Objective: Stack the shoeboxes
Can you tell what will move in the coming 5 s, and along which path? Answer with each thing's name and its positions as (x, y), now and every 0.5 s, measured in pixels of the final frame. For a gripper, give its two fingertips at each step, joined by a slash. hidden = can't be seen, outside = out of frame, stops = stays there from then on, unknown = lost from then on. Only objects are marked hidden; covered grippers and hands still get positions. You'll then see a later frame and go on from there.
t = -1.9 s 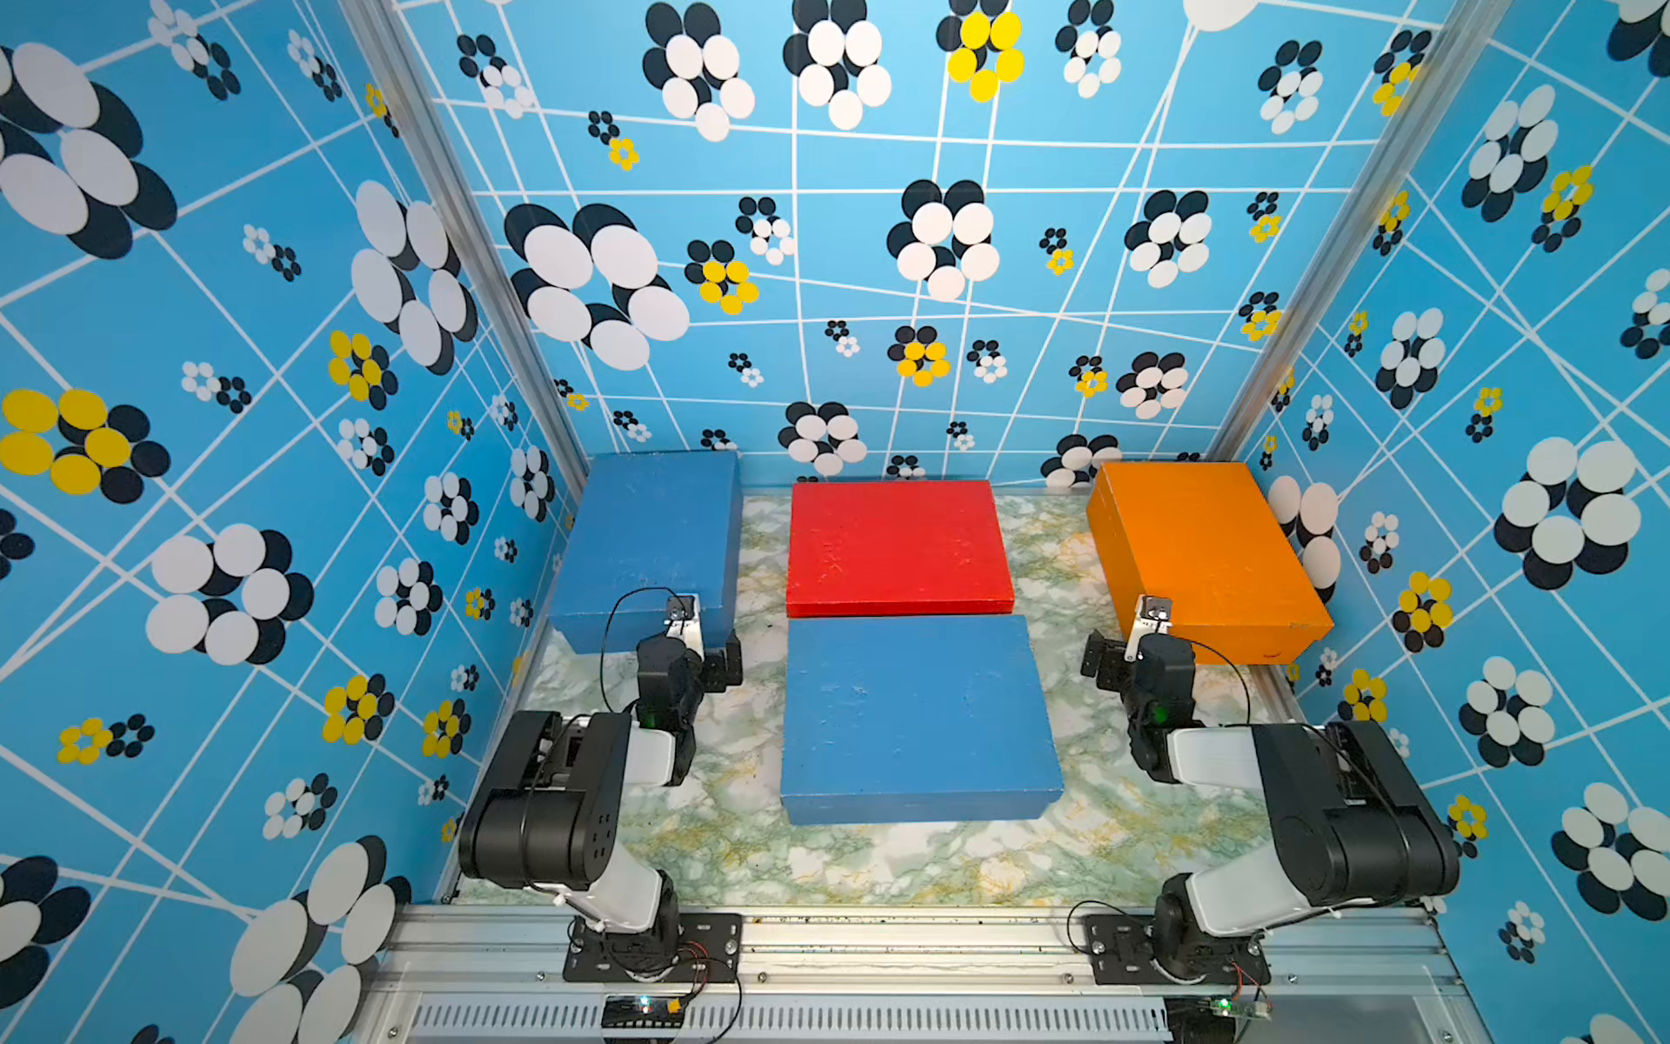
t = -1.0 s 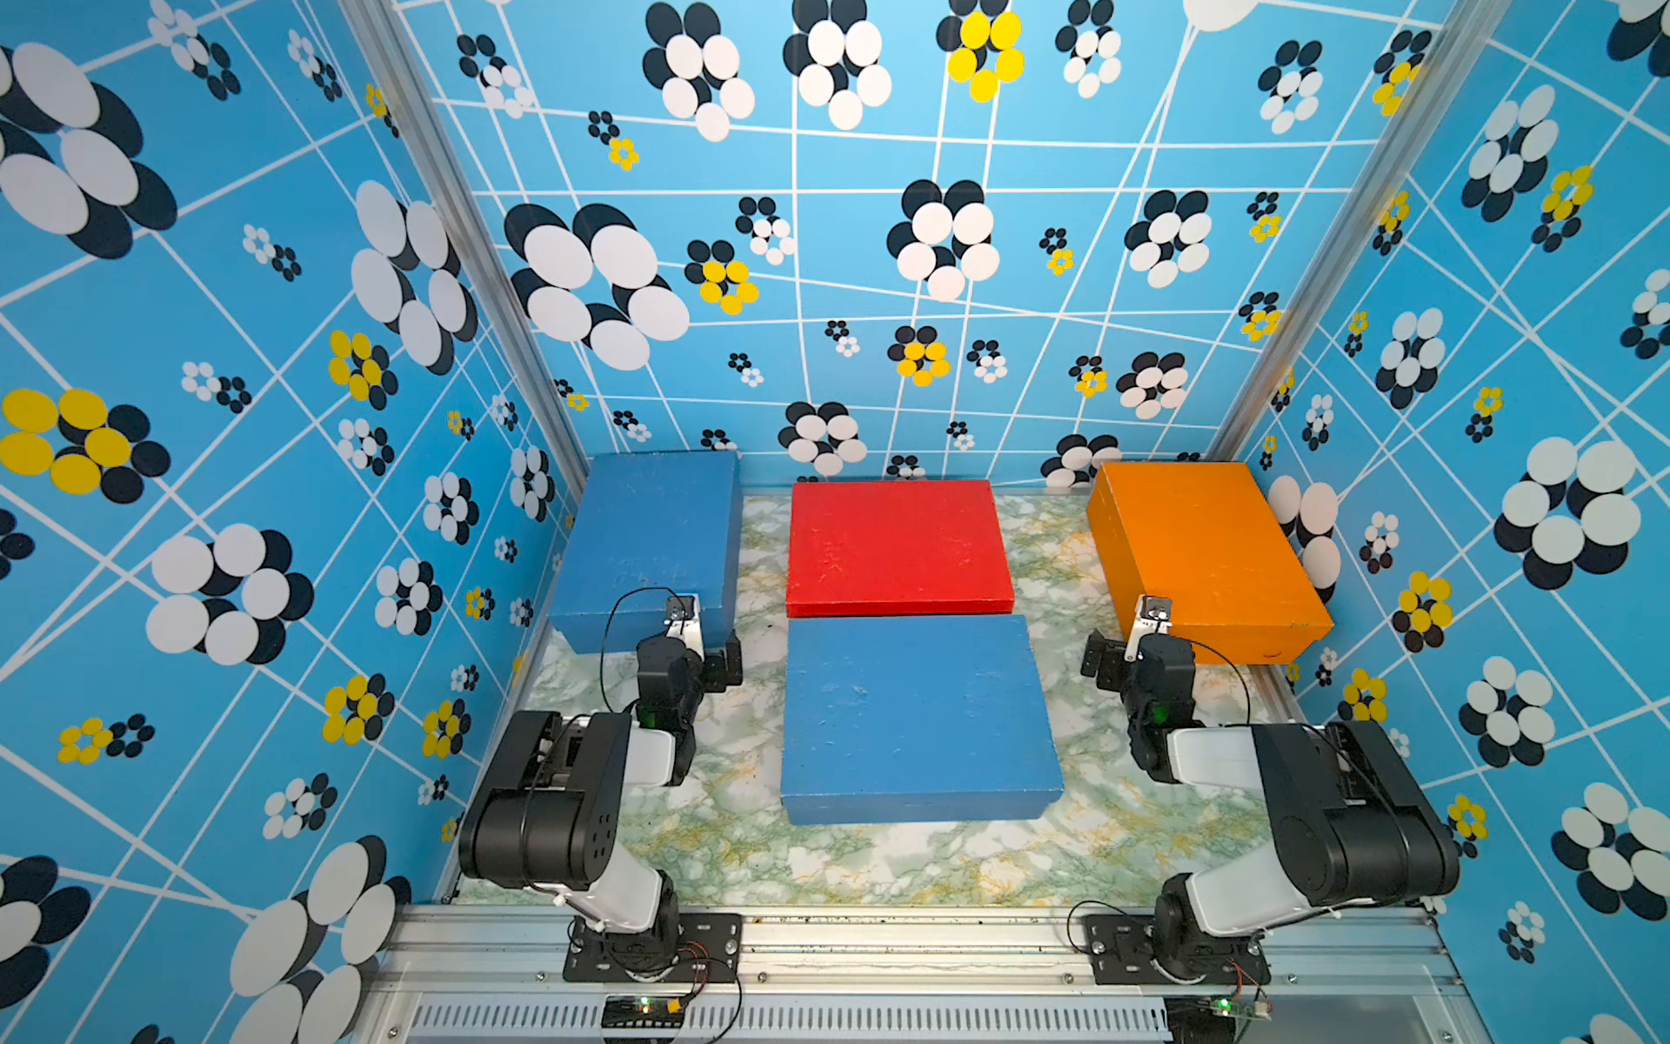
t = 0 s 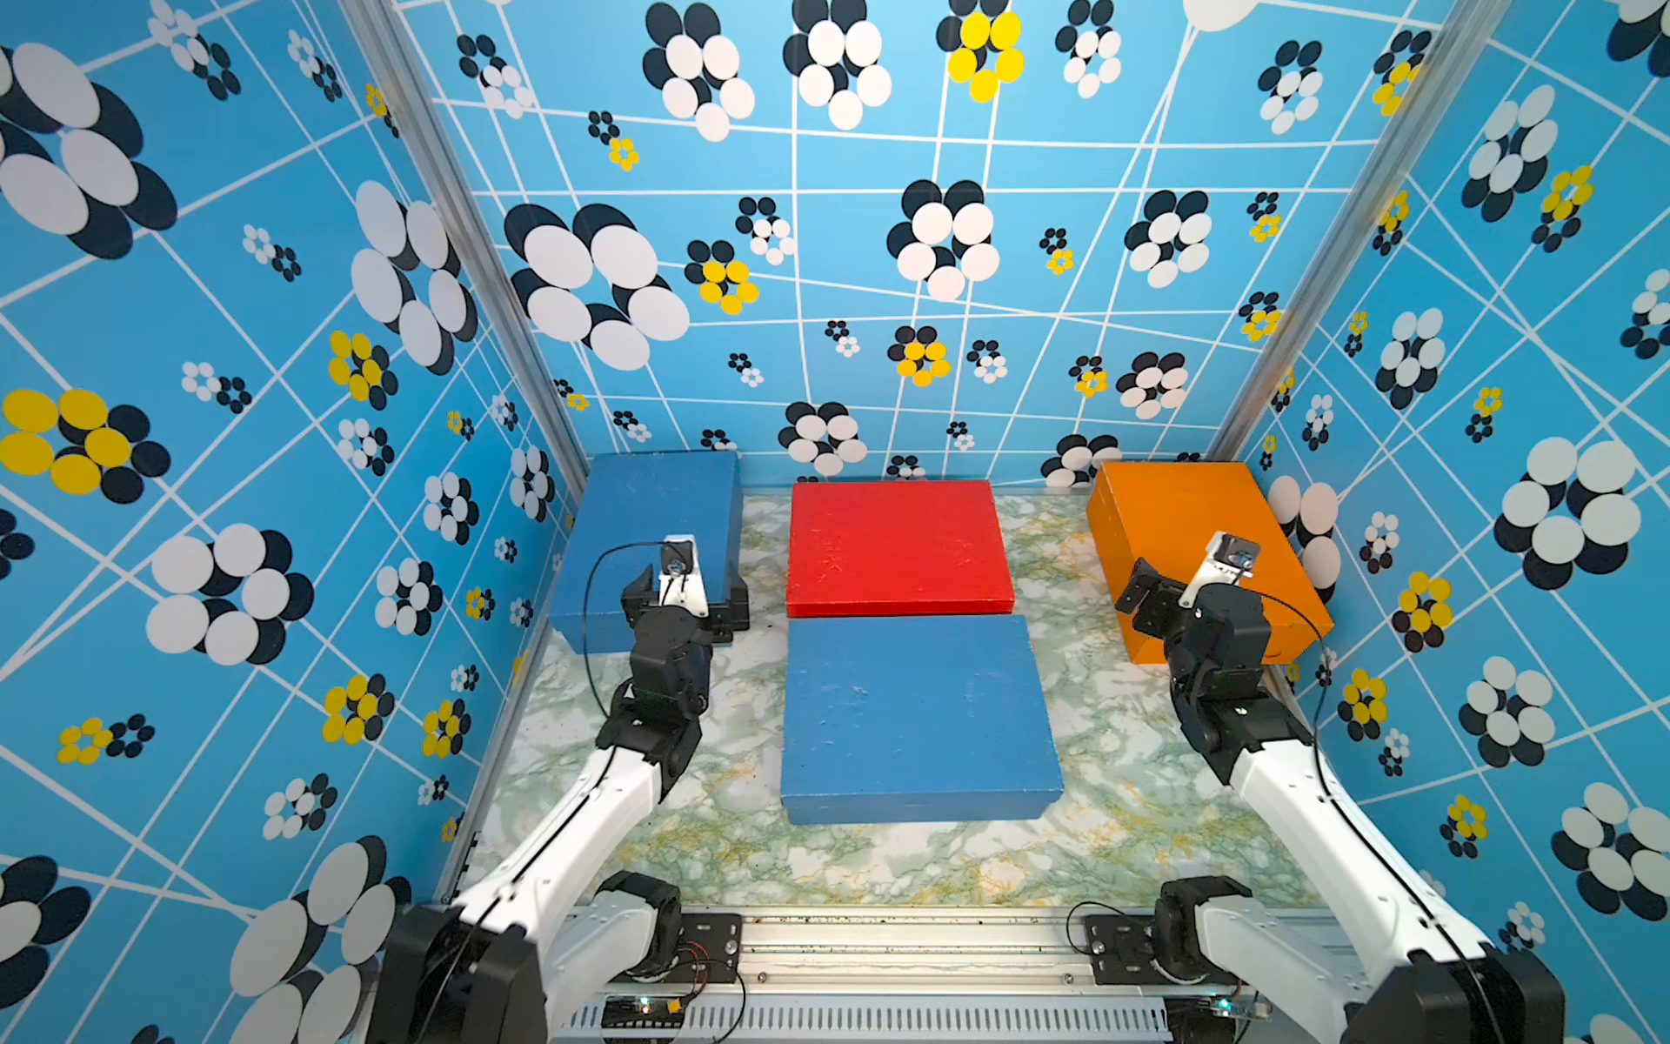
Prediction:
robot's left gripper: (655, 566)/(730, 564) (720, 621)/(790, 622) (750, 669)/(813, 659) (766, 702)/(824, 687) (784, 718)/(830, 701) (791, 705)/(830, 691) (793, 695)/(831, 681) (775, 705)/(820, 684) (790, 712)/(831, 691) stops
robot's right gripper: (1142, 563)/(1213, 589) (1077, 613)/(1140, 633) (1022, 670)/(1082, 680) (1008, 688)/(1063, 699) (998, 686)/(1043, 696) (1000, 686)/(1040, 697) (1005, 686)/(1044, 697) (1019, 685)/(1072, 697) (1009, 692)/(1060, 707) (1001, 700)/(1043, 717) (1007, 701)/(1039, 718)

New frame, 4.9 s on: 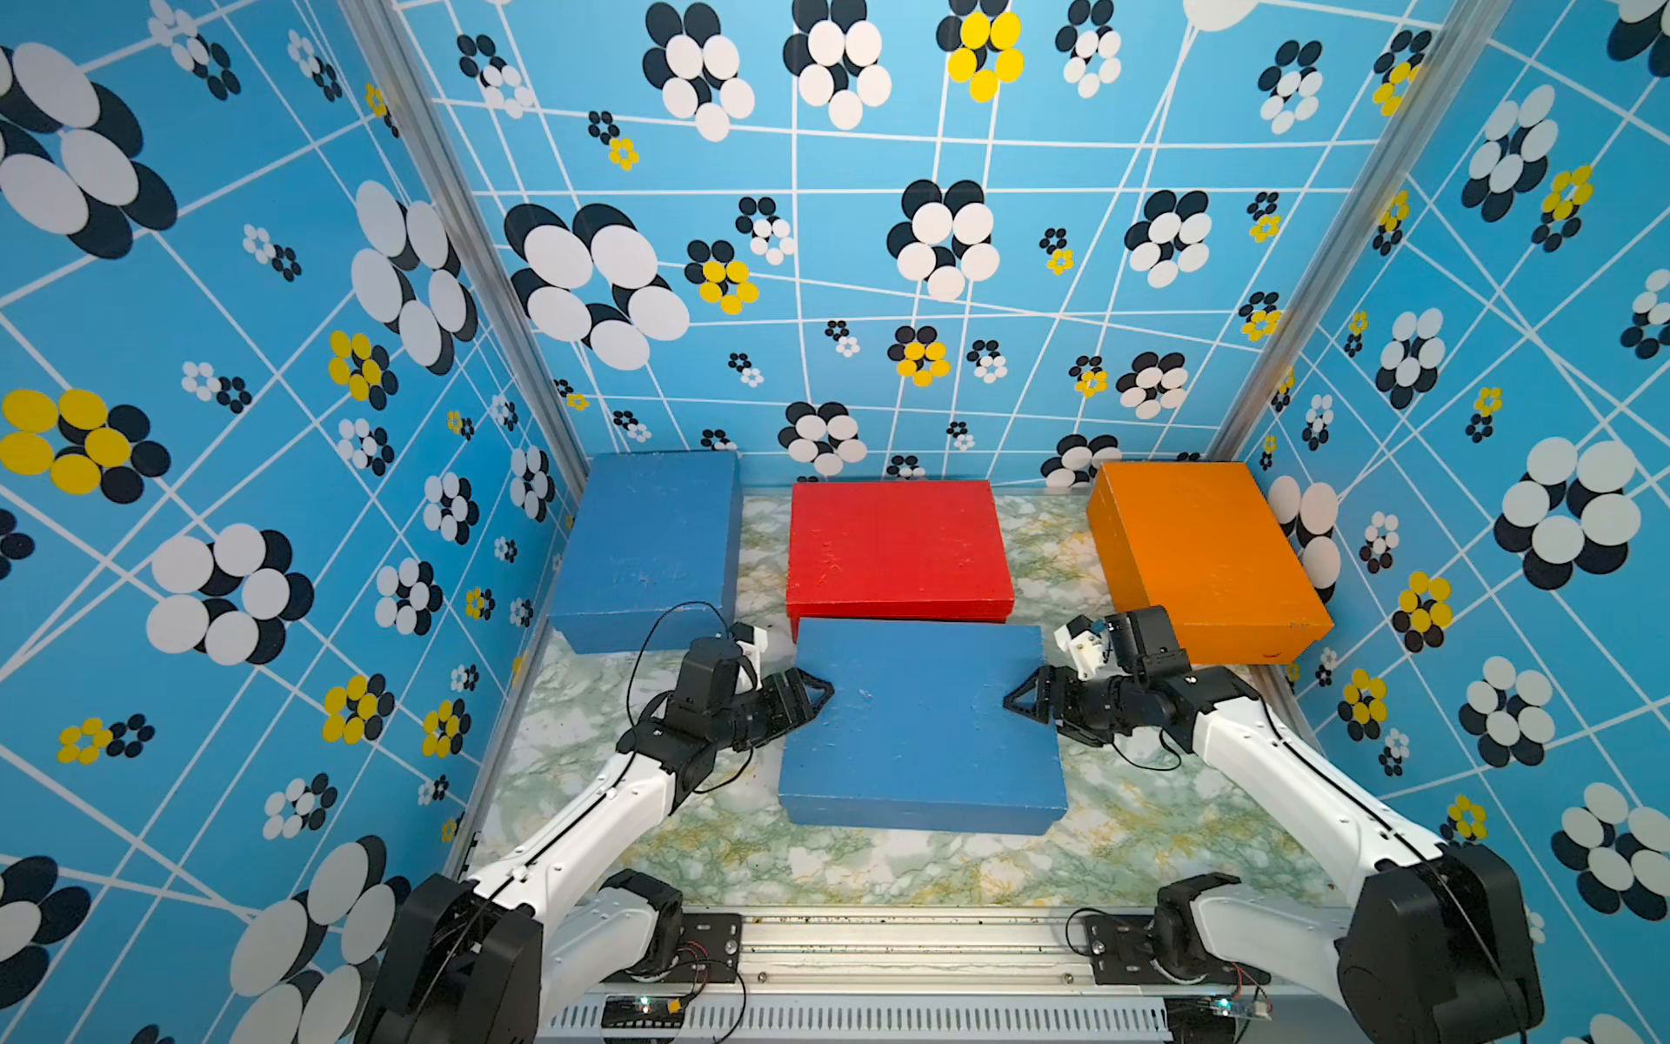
large blue shoebox: (921, 723) (921, 710) (921, 673) (911, 632) (905, 585) (905, 535) (903, 514) stops
robot's left gripper: (800, 708)/(833, 689) (795, 692)/(827, 673) (789, 661)/(820, 644) (785, 630)/(816, 609) (785, 580)/(813, 558) (792, 524)/(818, 502) (791, 496)/(816, 474) (790, 492)/(815, 468) (791, 490)/(821, 460) stops
robot's right gripper: (1005, 703)/(1039, 720) (1007, 689)/(1040, 707) (1011, 648)/(1043, 665) (998, 599)/(1030, 616) (985, 548)/(1017, 565) (984, 499)/(1015, 517) (977, 485)/(1007, 504) (974, 473)/(1003, 493) stops

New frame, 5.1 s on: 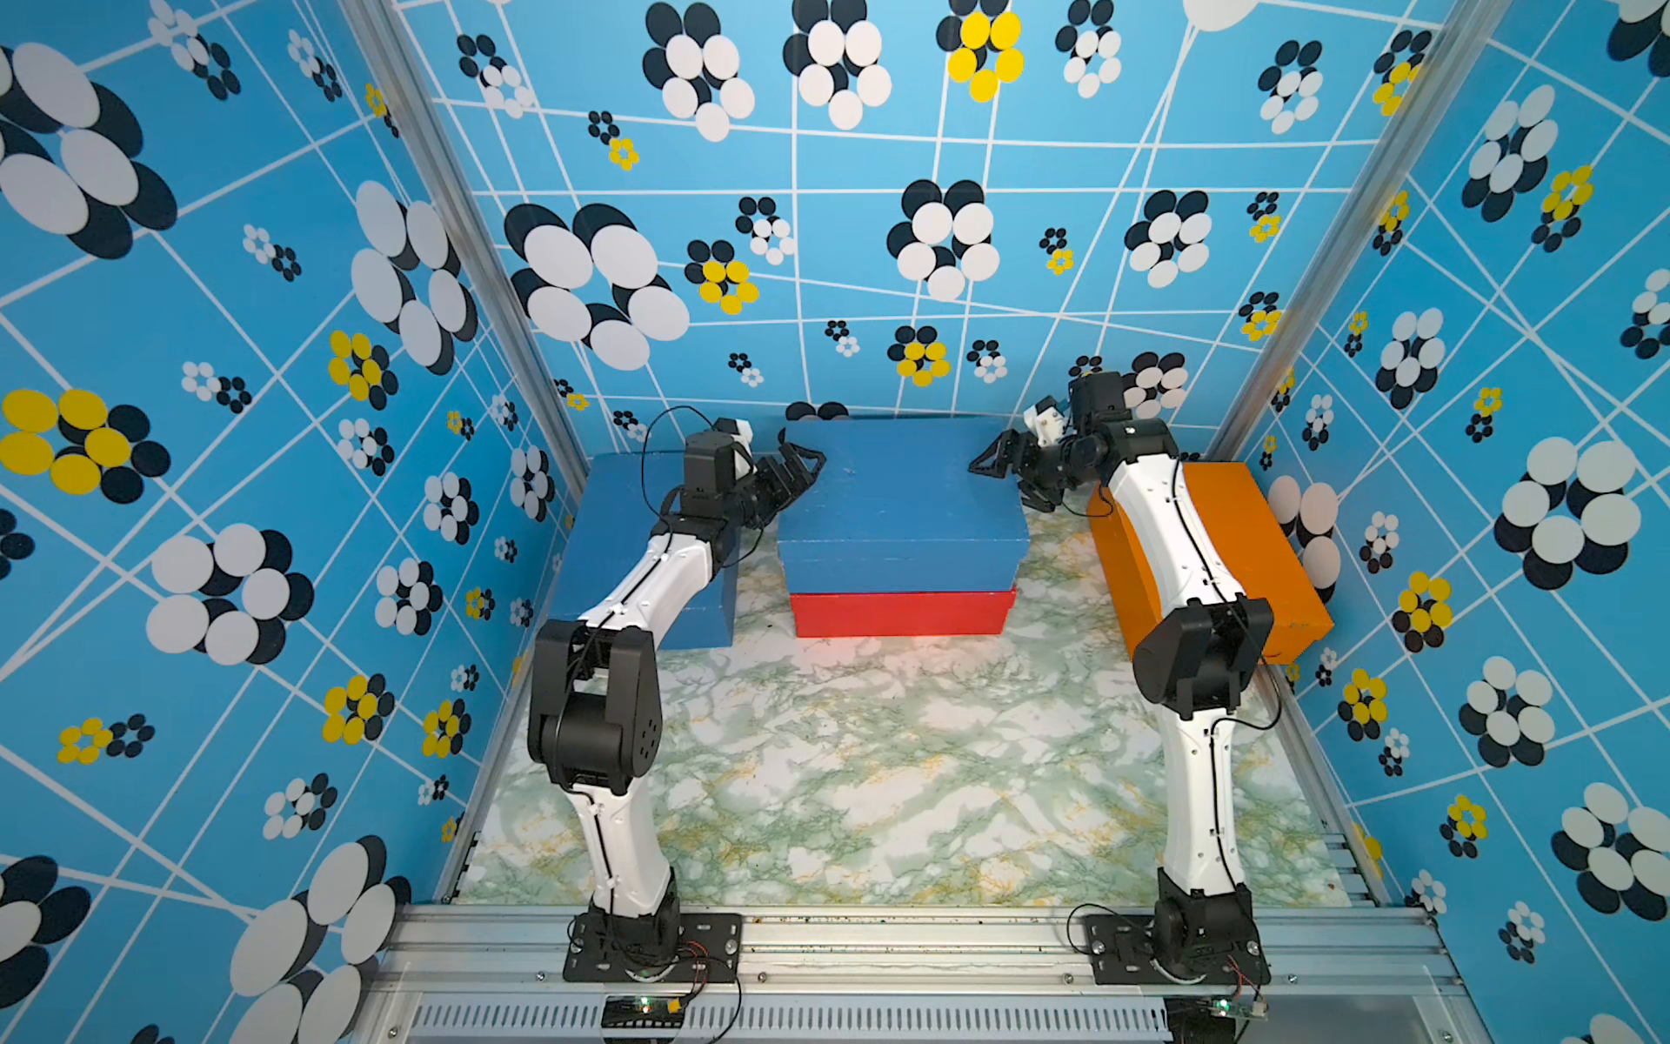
robot's left gripper: (790, 488)/(824, 456) (793, 490)/(828, 460) (786, 494)/(820, 463) (742, 476)/(779, 442) (745, 438)/(794, 416) (855, 508)/(912, 512) (881, 534)/(937, 544) (887, 540)/(944, 555) (893, 552)/(950, 569) (911, 565)/(967, 584) (910, 564)/(967, 582)
robot's right gripper: (971, 468)/(1002, 493) (967, 467)/(1006, 497) (968, 465)/(1007, 495) (1004, 447)/(1052, 476) (1107, 526)/(1165, 560) (1130, 644)/(1190, 683) (1162, 656)/(1214, 706) (1188, 660)/(1222, 717) (1240, 628)/(1249, 684) (1240, 629)/(1245, 675) (1221, 616)/(1226, 648)

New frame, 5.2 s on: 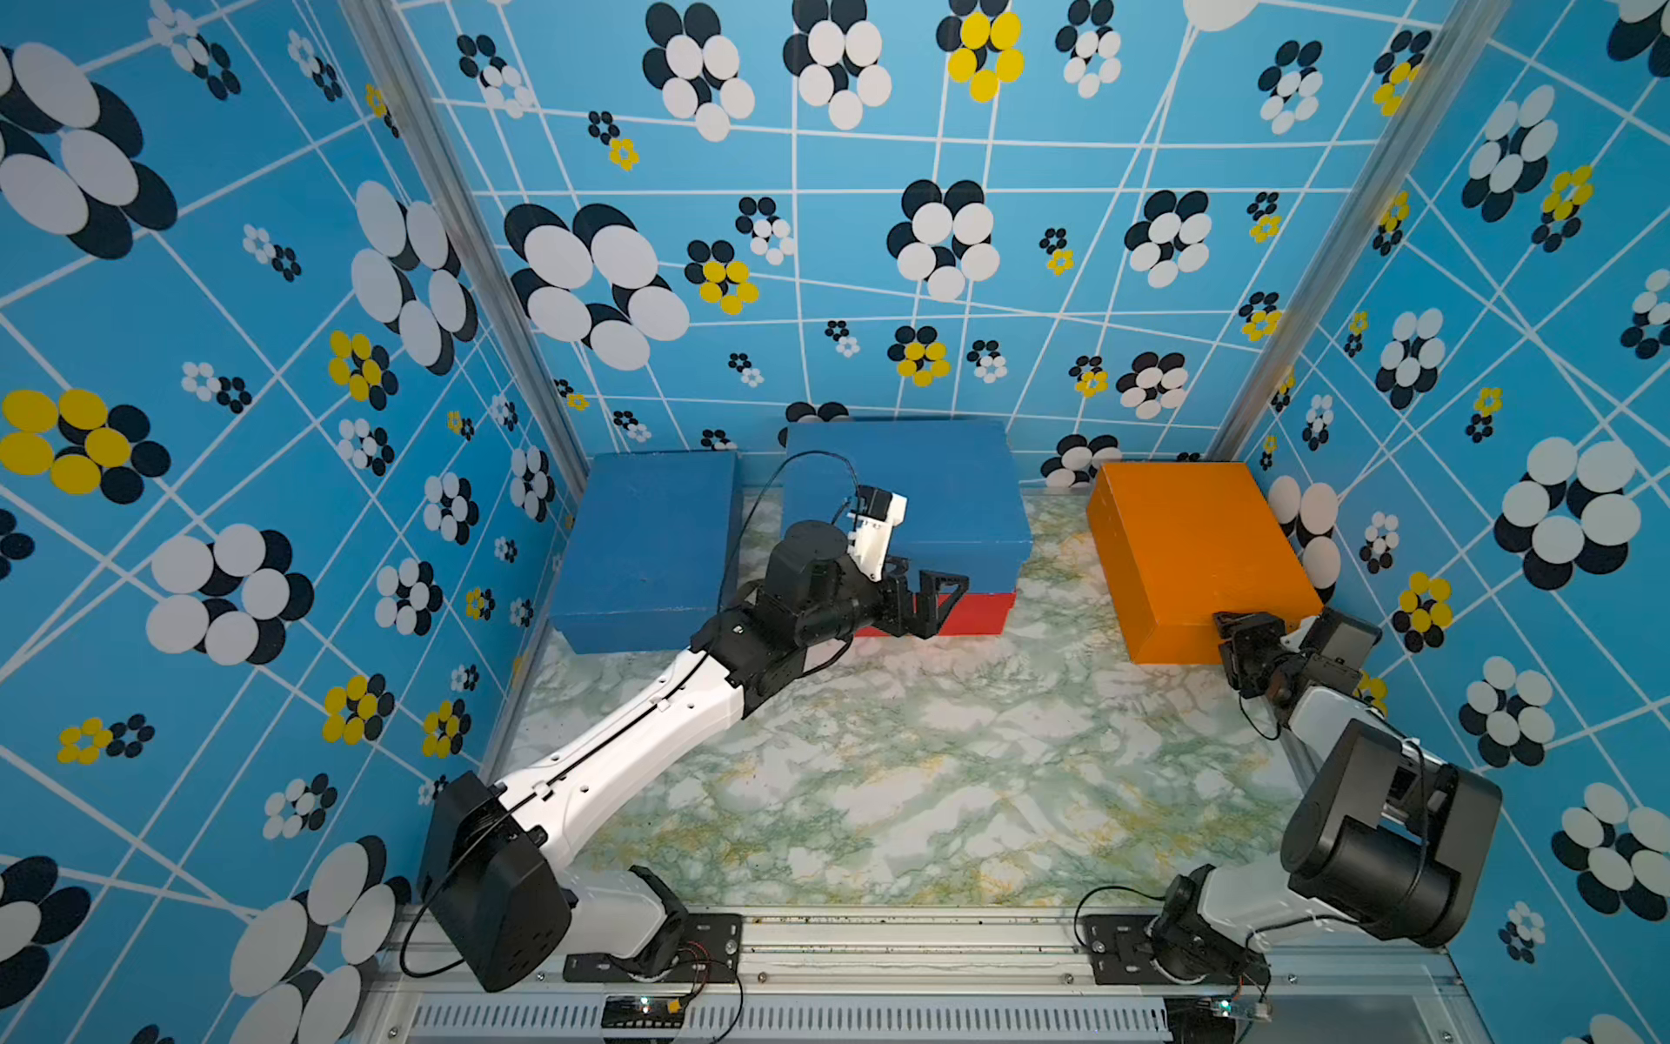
orange shoebox: (1203, 561) (1200, 555) (1197, 553) (1189, 553) (1153, 574) (1186, 629) (1180, 646) (1180, 647) (1180, 647) (1177, 647) (1160, 652)
robot's left gripper: (909, 564)/(965, 582) (902, 568)/(959, 585) (899, 566)/(955, 583) (898, 565)/(954, 581) (894, 569)/(950, 584) (900, 571)/(956, 588) (939, 576)/(997, 599) (1025, 631)/(1084, 650) (1083, 648)/(1144, 660) (1089, 651)/(1150, 661) (1067, 644)/(1128, 651)
robot's right gripper: (1218, 616)/(1223, 645) (1215, 605)/(1220, 636) (1212, 599)/(1216, 625) (1204, 598)/(1207, 623) (1155, 629)/(1161, 654) (1173, 691)/(1182, 732) (1222, 651)/(1250, 712) (1254, 599)/(1308, 660) (1266, 636)/(1323, 695) (1253, 664)/(1308, 722) (1211, 682)/(1260, 740)

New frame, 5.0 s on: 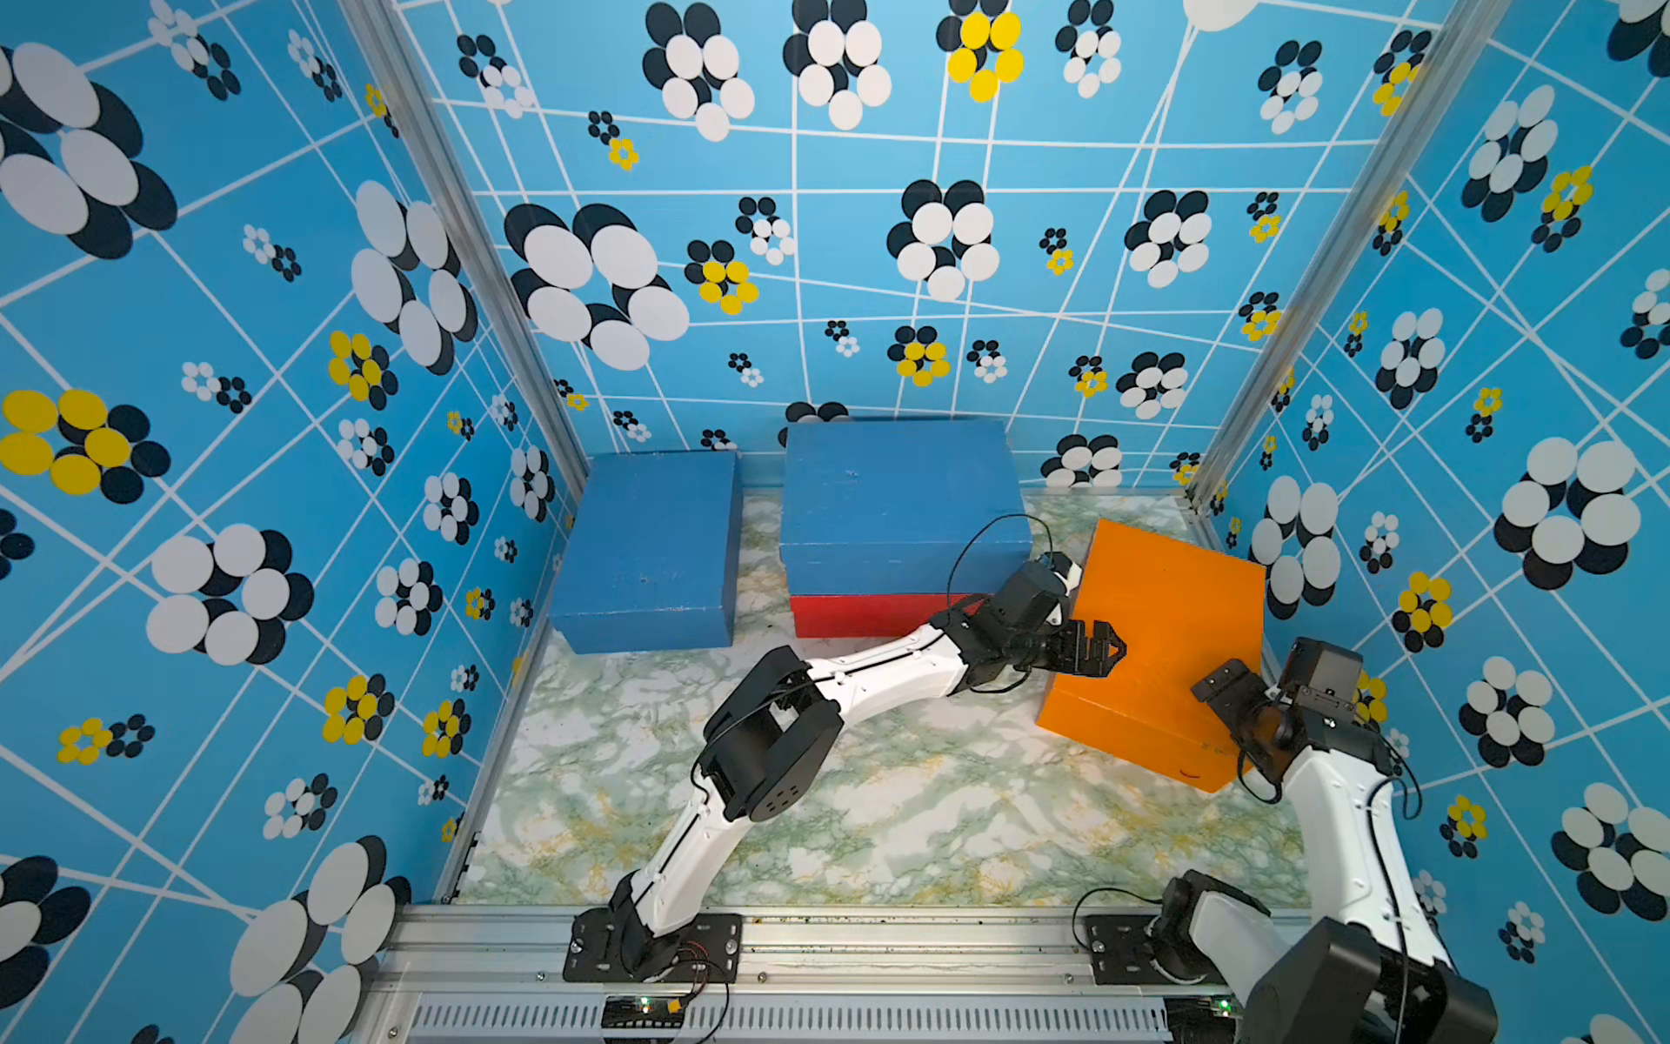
orange shoebox: (1158, 652) (1151, 660) (1151, 660) (1151, 660) (1151, 660) (1151, 660) (1144, 665) (1126, 671) (1110, 682) (1098, 697) (1052, 714)
robot's left gripper: (1066, 643)/(1126, 649) (1042, 613)/(1106, 623) (1023, 627)/(1088, 640) (1016, 678)/(1077, 692) (1026, 683)/(1084, 695) (1042, 700)/(1099, 712) (1046, 704)/(1103, 714) (1034, 710)/(1091, 720) (1012, 723)/(1070, 733) (1000, 744)/(1060, 757) (950, 765)/(1011, 779)
robot's right gripper: (1206, 684)/(1255, 741) (1191, 678)/(1243, 734) (1217, 555)/(1272, 605) (1231, 542)/(1277, 592) (1230, 523)/(1269, 571) (1212, 519)/(1249, 563) (1203, 527)/(1240, 568) (1183, 561)/(1225, 601) (1181, 591)/(1228, 632) (1173, 613)/(1223, 652) (1127, 640)/(1179, 673)

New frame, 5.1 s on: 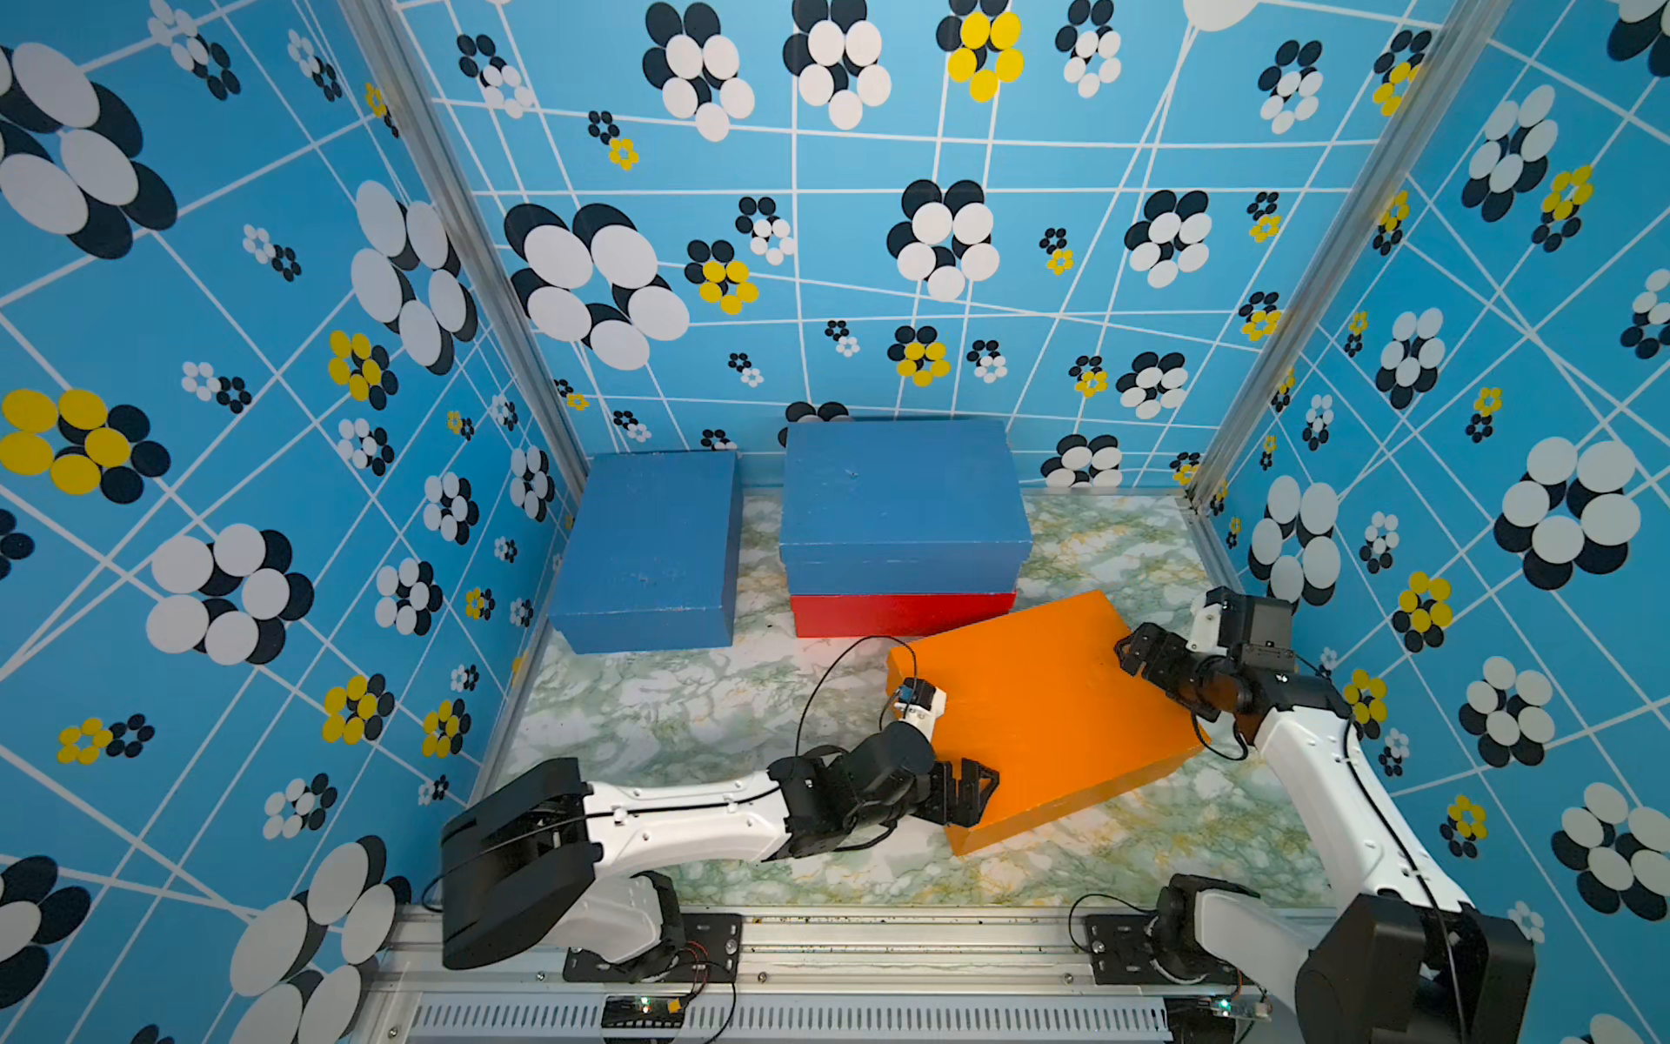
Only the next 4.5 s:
orange shoebox: (1041, 718) (996, 730) (969, 740) (961, 741) (945, 740) (921, 736) stops
robot's left gripper: (936, 763)/(997, 778) (859, 747)/(919, 753) (813, 731)/(872, 727) (818, 739)/(878, 735) (815, 732)/(875, 725) (792, 728)/(851, 716) (784, 737)/(841, 723) (787, 737)/(842, 723) (781, 740)/(836, 727) (795, 747)/(847, 735)
robot's right gripper: (1117, 648)/(1169, 681) (1056, 693)/(1108, 719) (1034, 714)/(1087, 737) (1030, 704)/(1083, 722) (1017, 711)/(1060, 727) (990, 713)/(1033, 727) (990, 710)/(1037, 723) (986, 709)/(1033, 723) (996, 721)/(1046, 729) (996, 731)/(1038, 739)

